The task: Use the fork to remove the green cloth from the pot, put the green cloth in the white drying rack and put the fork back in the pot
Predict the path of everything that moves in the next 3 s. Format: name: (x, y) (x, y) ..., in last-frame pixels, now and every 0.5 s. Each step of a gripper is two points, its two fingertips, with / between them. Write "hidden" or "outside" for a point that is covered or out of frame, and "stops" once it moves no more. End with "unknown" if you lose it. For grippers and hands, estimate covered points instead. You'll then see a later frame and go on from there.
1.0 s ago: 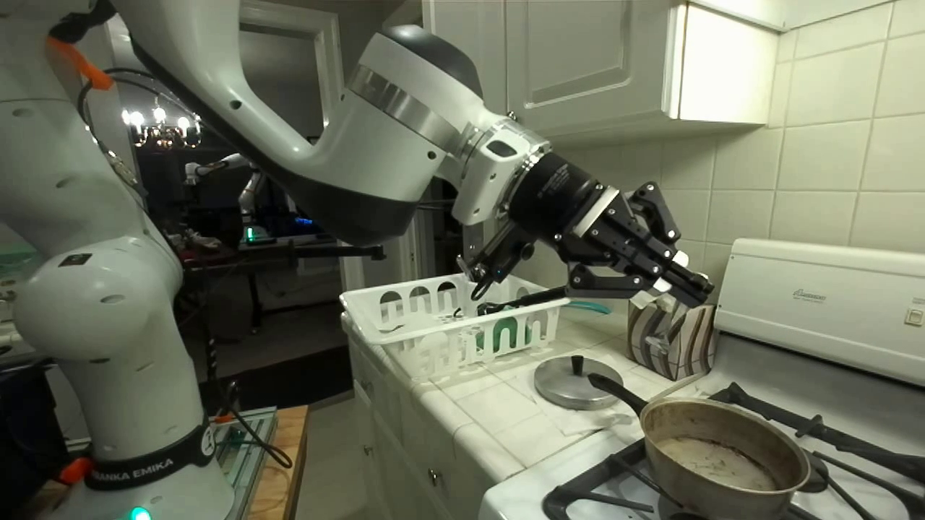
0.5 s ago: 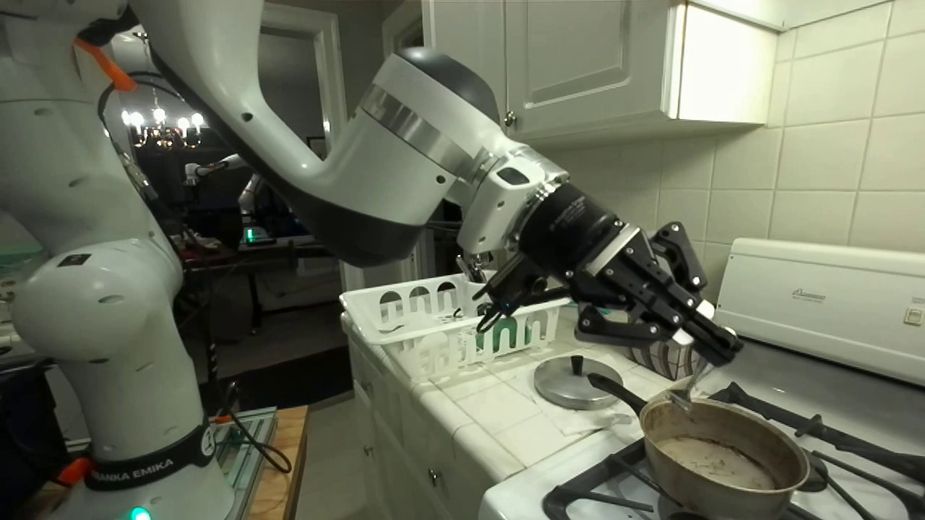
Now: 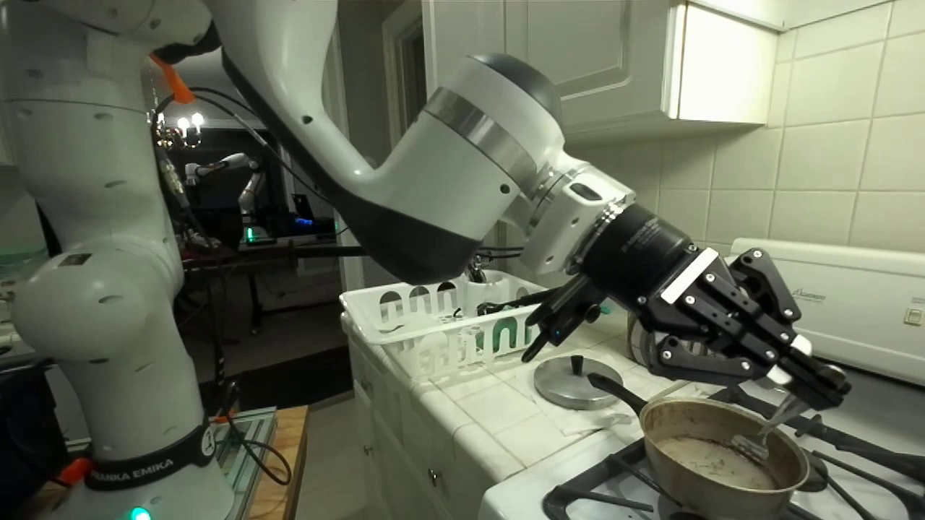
metal fork: (779, 417) (769, 417) (763, 430) (764, 460) (762, 469) (759, 472) (756, 475)
gripper: (832, 400)/(836, 394) (832, 373)/(834, 368) (827, 440)/(831, 435) (822, 467)/(824, 462) (811, 495)/(814, 490) outside/(816, 483) (741, 501)/(787, 428)

